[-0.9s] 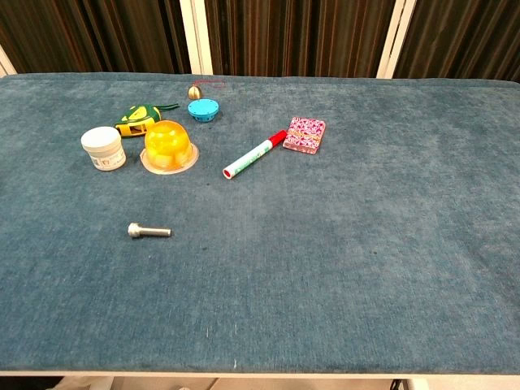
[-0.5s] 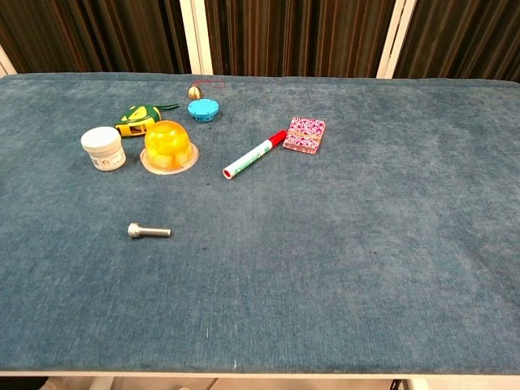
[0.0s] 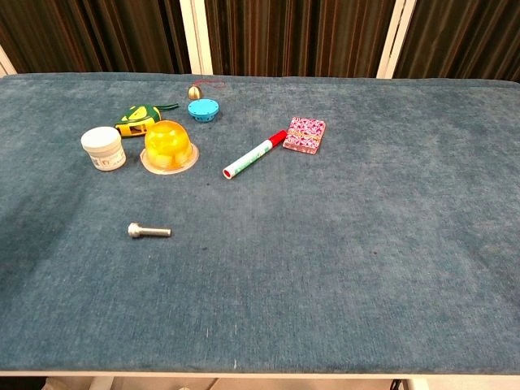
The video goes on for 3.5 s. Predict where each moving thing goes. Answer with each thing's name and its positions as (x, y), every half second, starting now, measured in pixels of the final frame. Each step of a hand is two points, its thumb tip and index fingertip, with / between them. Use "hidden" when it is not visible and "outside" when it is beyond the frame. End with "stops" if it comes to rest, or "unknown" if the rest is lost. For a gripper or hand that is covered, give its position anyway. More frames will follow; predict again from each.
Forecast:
silver metal bolt: (148, 232) (148, 232) (148, 232) (148, 232) (148, 232) (148, 234) (142, 235) (133, 202)
left robot hand: outside (81, 219)/(119, 151) (118, 235)/(143, 193) (127, 233)/(138, 205) (125, 242)/(137, 216) (141, 248)/(150, 227) (142, 243)/(146, 228) (134, 209)/(139, 196)

